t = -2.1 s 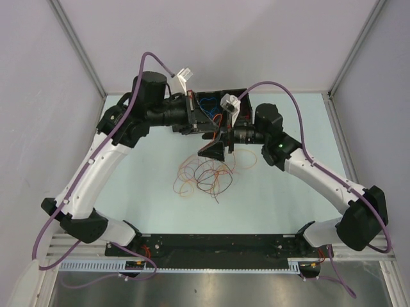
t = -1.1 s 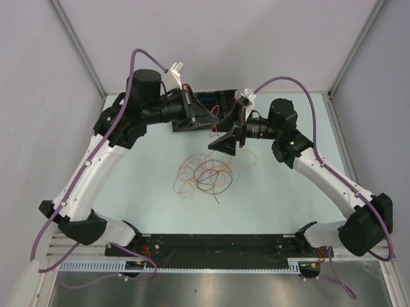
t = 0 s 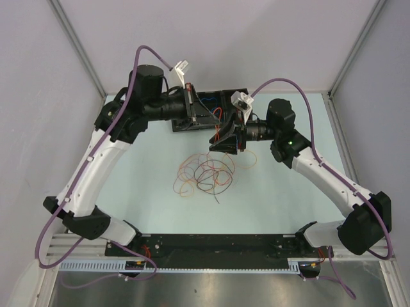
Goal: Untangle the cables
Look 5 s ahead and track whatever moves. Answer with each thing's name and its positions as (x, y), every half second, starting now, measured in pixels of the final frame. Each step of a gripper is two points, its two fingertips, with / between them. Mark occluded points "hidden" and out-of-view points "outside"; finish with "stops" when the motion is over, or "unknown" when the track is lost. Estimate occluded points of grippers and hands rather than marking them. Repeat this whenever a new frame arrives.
orange cable: (217, 152) (218, 149) (213, 147) (207, 141) (199, 115) (186, 101) (186, 96) (185, 89) (186, 92) (188, 96) (191, 94)
robot's left gripper: (219, 121)/(219, 121) (219, 115)/(219, 115) (216, 111)/(216, 111) (187, 132)/(197, 125) (152, 158)/(173, 152) (136, 176)/(159, 172) (136, 173)/(157, 170) (133, 173)/(154, 169) (131, 173)/(152, 168) stops
robot's right gripper: (209, 148)/(209, 142) (208, 148)/(208, 145) (207, 148)/(207, 148) (204, 137)/(204, 137) (183, 93)/(183, 93) (172, 83)/(172, 83) (178, 75)/(178, 75) (173, 73)/(173, 73) (177, 77)/(177, 77) (181, 77)/(181, 77) (184, 73)/(184, 73)

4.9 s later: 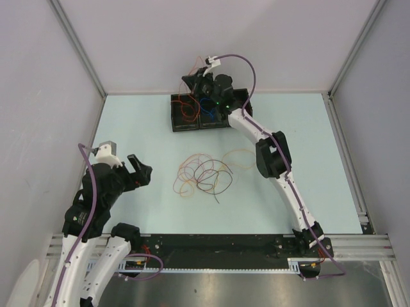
orange cable: (190, 97) (193, 86) (194, 89) (190, 94) (186, 104) (185, 110) (184, 112) (184, 111) (181, 110) stops
robot's left gripper: (129, 173)/(150, 167) (129, 173)/(150, 167) (129, 172)/(150, 167) (128, 172)/(149, 166) (129, 172)/(150, 167) (129, 172)/(149, 166) (129, 172)/(149, 167) (129, 172)/(149, 166) (128, 172)/(149, 166) (153, 169)/(170, 165) (171, 169)/(186, 168)
robot's right gripper: (184, 77)/(184, 77) (185, 66)/(185, 66) (186, 68)/(186, 68) (182, 74)/(182, 74) (177, 87)/(177, 87) (180, 98)/(180, 98) (181, 115)/(181, 115) (173, 108)/(185, 106) (173, 84)/(188, 81) (219, 117)/(236, 117) (231, 147)/(248, 148)

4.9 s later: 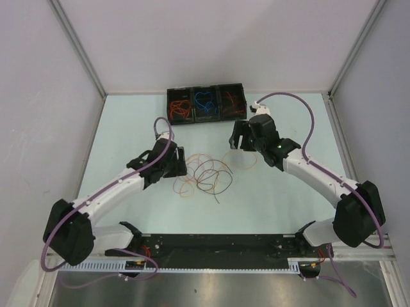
pink cable: (194, 172) (194, 172) (194, 166) (192, 136) (177, 119) (178, 125) (181, 129) (180, 129) (178, 129) (183, 125) (204, 135)
robot's left gripper: (170, 170)/(185, 169) (176, 169)/(188, 168) (187, 158)/(187, 158) (181, 110)/(181, 110) (154, 58)/(154, 58) (172, 71)/(172, 71) (174, 73)/(174, 73) (173, 75)/(173, 75) (166, 76)/(166, 76) (149, 100)/(149, 100) (172, 147)/(172, 147)
robot's right gripper: (230, 140)/(248, 141) (229, 149)/(246, 149) (228, 151)/(245, 151) (228, 149)/(244, 149) (233, 134)/(248, 132) (218, 138)/(228, 131) (194, 146)/(204, 140) (180, 147)/(189, 142) (179, 142)/(179, 142) (202, 119)/(202, 119) (224, 101)/(224, 101)

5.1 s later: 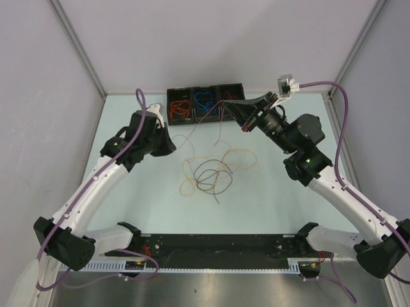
pink cable: (208, 139) (219, 137) (213, 146) (215, 150) (211, 151) (212, 149) (203, 124) (195, 92) (200, 86) (205, 87) (206, 91)
robot's left gripper: (175, 148)/(175, 148) (163, 137)/(181, 136) (172, 123)/(190, 132) (199, 123)/(217, 138) (212, 126)/(219, 131) (213, 125)/(213, 125) (208, 100)/(208, 100) (192, 56)/(192, 56) (198, 48)/(198, 48) (206, 47)/(206, 47) (202, 56)/(202, 56)
robot's right gripper: (225, 101)/(225, 101) (225, 101)/(225, 101) (224, 103)/(224, 103) (221, 105)/(221, 105) (219, 107)/(219, 107) (218, 108)/(218, 108) (245, 110)/(259, 111) (246, 145)/(261, 148) (248, 163)/(263, 165) (248, 171)/(263, 173) (245, 176)/(260, 177)

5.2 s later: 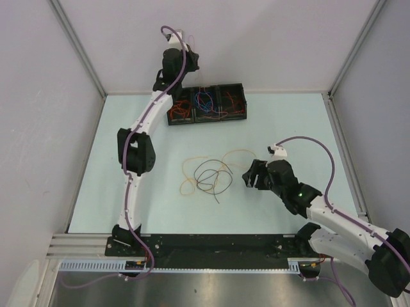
orange cable: (180, 109) (180, 109) (180, 109) (180, 109) (179, 109) (179, 109) (179, 109) (178, 109) (176, 111) (177, 121) (177, 124)
pink cable: (205, 93) (204, 95) (206, 104) (208, 107) (206, 107) (206, 109) (206, 109) (204, 109) (204, 110) (204, 121) (205, 125)
black three-compartment bin: (207, 104) (207, 104) (207, 104) (207, 104) (206, 104) (205, 104) (205, 104) (204, 104) (203, 105) (204, 116) (204, 120)
blue cable: (205, 102) (205, 102) (205, 102) (205, 102) (204, 102) (203, 102) (203, 102) (203, 102) (201, 103) (202, 113) (203, 117)
red cable: (234, 103) (234, 103) (234, 103) (234, 103) (232, 104) (231, 104) (231, 104) (230, 104) (229, 105) (231, 117) (233, 121)
robot's left gripper: (198, 56)/(198, 56) (196, 57)/(196, 57) (203, 81)/(203, 81) (209, 95)/(209, 95) (207, 102)/(214, 99) (200, 93)/(212, 88) (186, 93)/(197, 90) (186, 107)/(193, 106) (189, 108)/(192, 108) (189, 120)/(192, 120) (186, 128)/(196, 127)

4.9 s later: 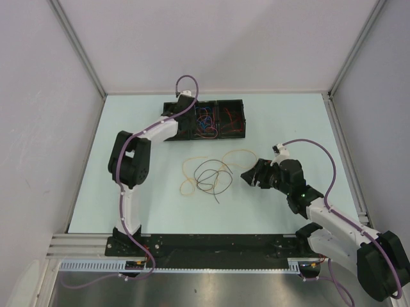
robot's left gripper: (187, 125)/(194, 125) (187, 118)/(199, 118) (202, 122)/(215, 128) (204, 124)/(215, 130) (209, 124)/(210, 125) (199, 117)/(199, 117) (199, 112)/(201, 113) (192, 110)/(205, 111) (182, 106)/(198, 107) (187, 163)/(202, 166) (190, 172)/(201, 174)

